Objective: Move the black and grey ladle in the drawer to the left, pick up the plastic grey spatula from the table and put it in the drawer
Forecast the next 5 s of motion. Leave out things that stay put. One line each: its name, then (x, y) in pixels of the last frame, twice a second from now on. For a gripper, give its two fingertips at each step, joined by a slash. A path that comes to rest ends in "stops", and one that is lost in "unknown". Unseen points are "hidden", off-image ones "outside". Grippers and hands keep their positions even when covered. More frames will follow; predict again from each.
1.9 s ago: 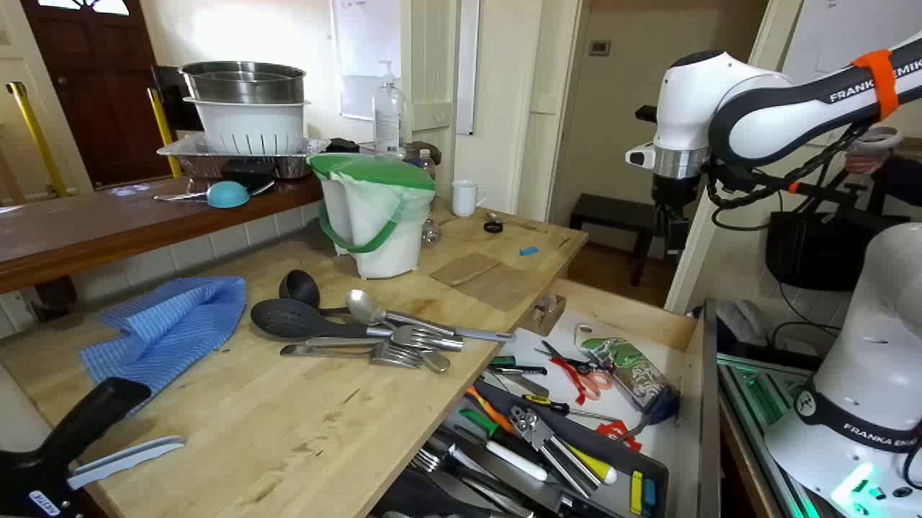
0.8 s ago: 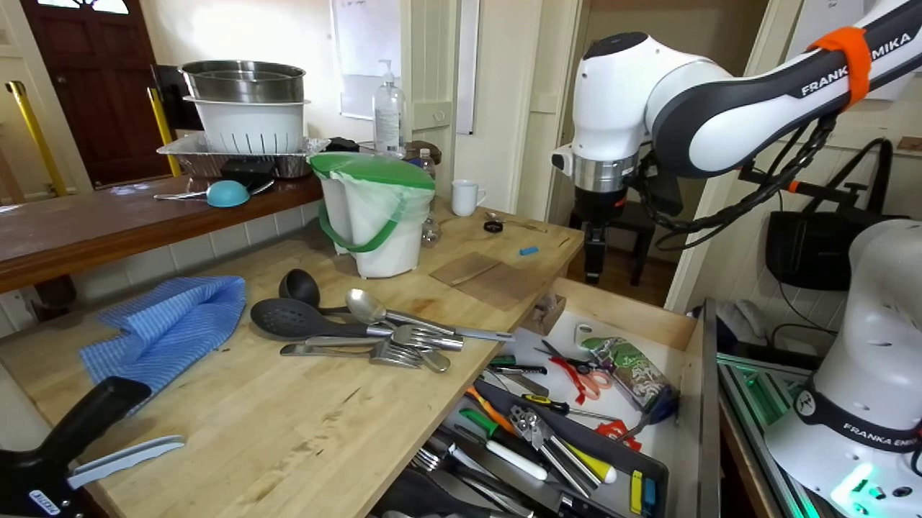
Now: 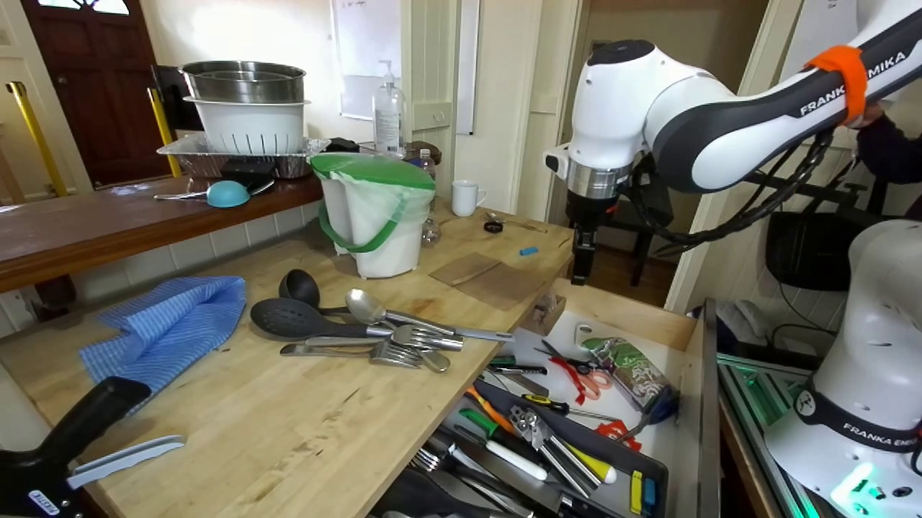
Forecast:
gripper: (580, 248)/(577, 282) (549, 311)/(545, 353) (503, 370)/(493, 418) (484, 381)/(472, 429) (481, 379)/(469, 427) (489, 441)/(470, 495) (517, 505)/outside (534, 504)/outside (524, 462)/(510, 509) (494, 459)/(485, 507) (489, 507)/outside

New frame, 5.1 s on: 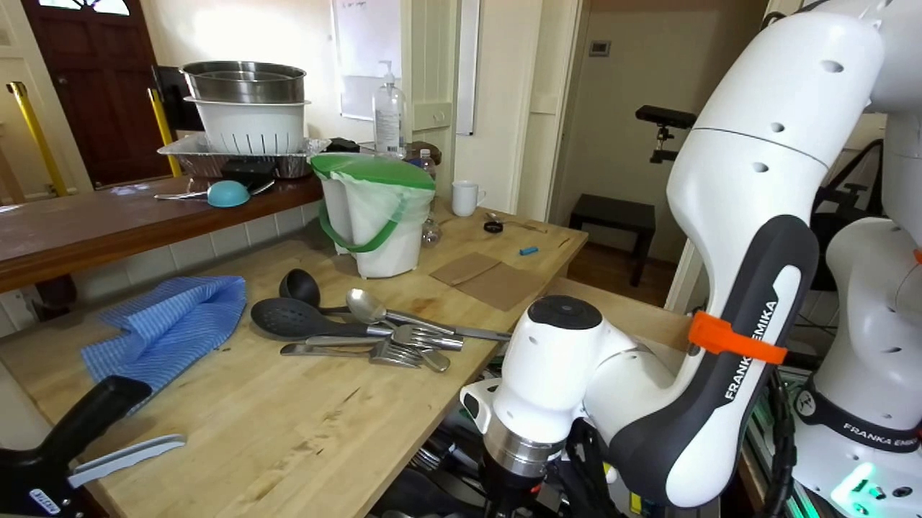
gripper: (489, 512)/outside (504, 514)/outside (506, 505)/outside (495, 503)/outside (479, 512)/outside outside outside outside outside outside outside

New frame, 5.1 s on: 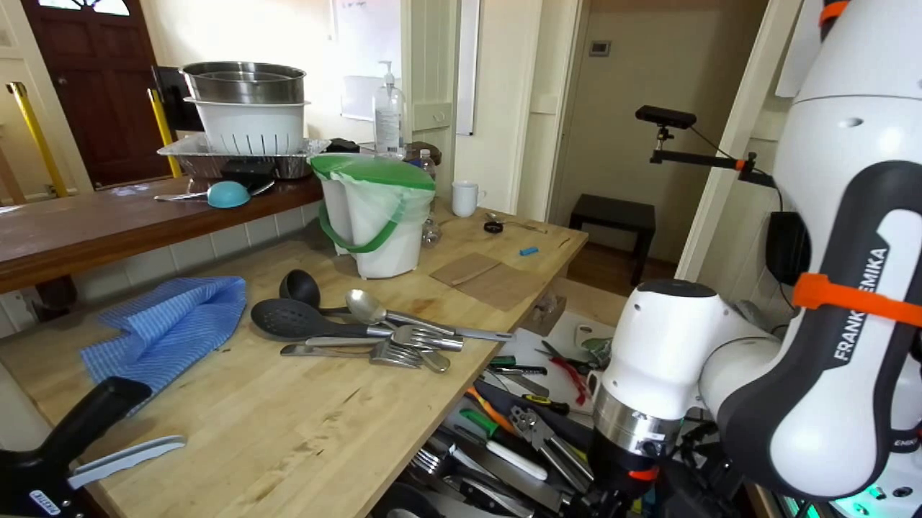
gripper: outside (644, 453)/(627, 502) (667, 403)/(664, 453) (651, 362)/(647, 413) (655, 285)/(643, 327) (655, 291)/(644, 335) (606, 275)/(593, 306) (537, 262)/(529, 286) (514, 276)/(502, 297) (501, 270)/(493, 291) (473, 273)/(464, 297)

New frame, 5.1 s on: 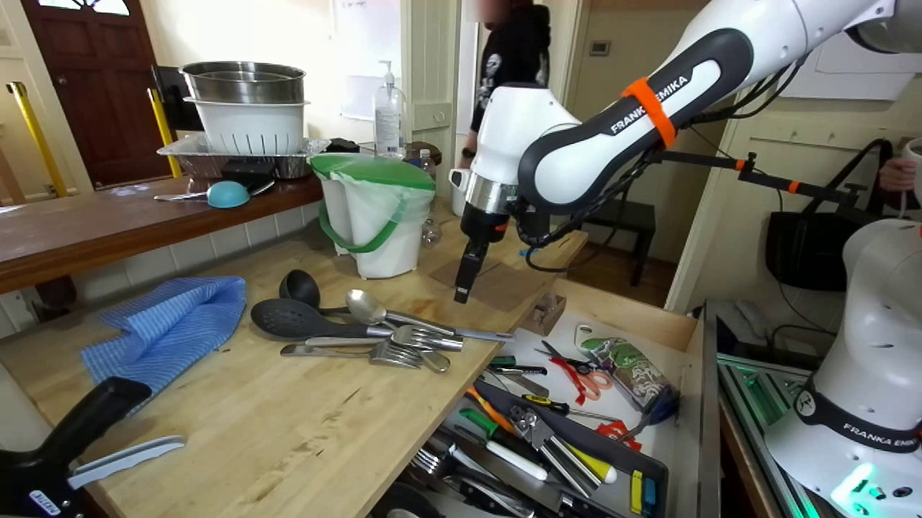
gripper: (471, 275)/(462, 299) (471, 283)/(461, 308) (464, 297)/(452, 322) (455, 297)/(442, 325) (454, 299)/(440, 328) (465, 276)/(447, 299) (446, 299)/(432, 322) (447, 296)/(435, 316) (449, 293)/(437, 313) (450, 296)/(440, 318) (450, 304)/(439, 331)

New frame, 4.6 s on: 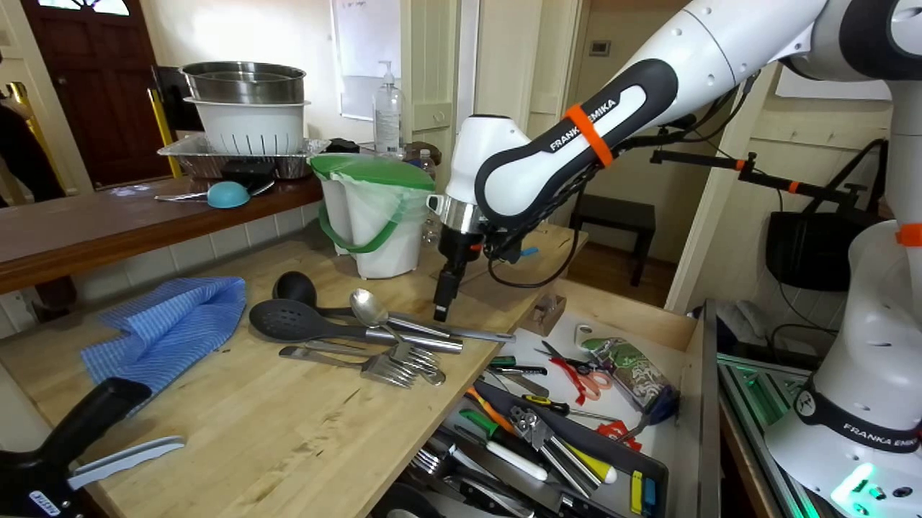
grey plastic spatula: (439, 329) (439, 329) (439, 329) (438, 327) (438, 318) (453, 288) (478, 290) (505, 330) (522, 380) (529, 416) (536, 433)
gripper: (451, 296)/(442, 319) (449, 306)/(438, 335) (446, 314)/(434, 346) (447, 316)/(437, 337) (448, 315)/(444, 322) (457, 284)/(454, 290) (493, 281)/(496, 288) (519, 322)/(529, 330) (553, 366)/(567, 371) (546, 385)/(560, 390) (549, 405)/(562, 411)

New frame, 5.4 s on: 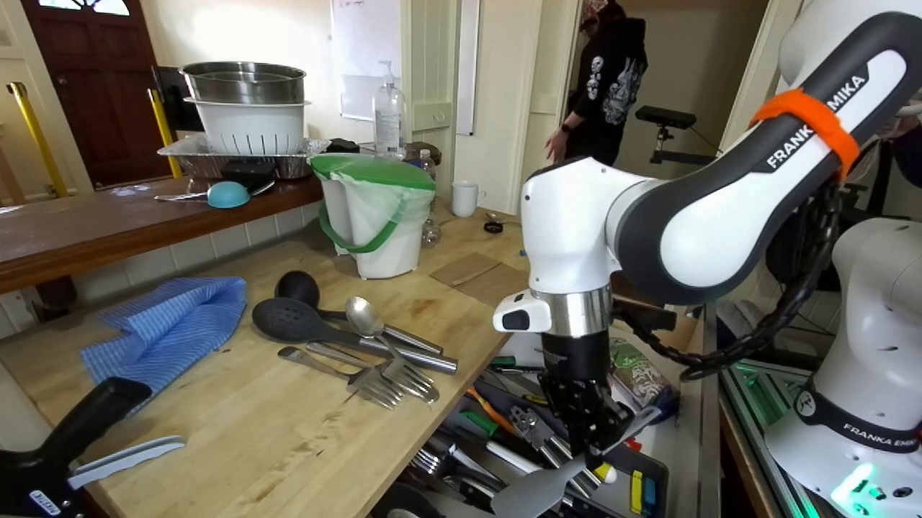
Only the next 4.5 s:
grey plastic spatula: (565, 470) (551, 475) (542, 484) (528, 496) (505, 505) (486, 515) hidden hidden hidden hidden
gripper: (579, 450)/(592, 460) (576, 481)/(584, 494) (558, 482)/(564, 495) (541, 485)/(544, 497) outside outside outside outside (515, 514)/outside (536, 414)/(530, 447)

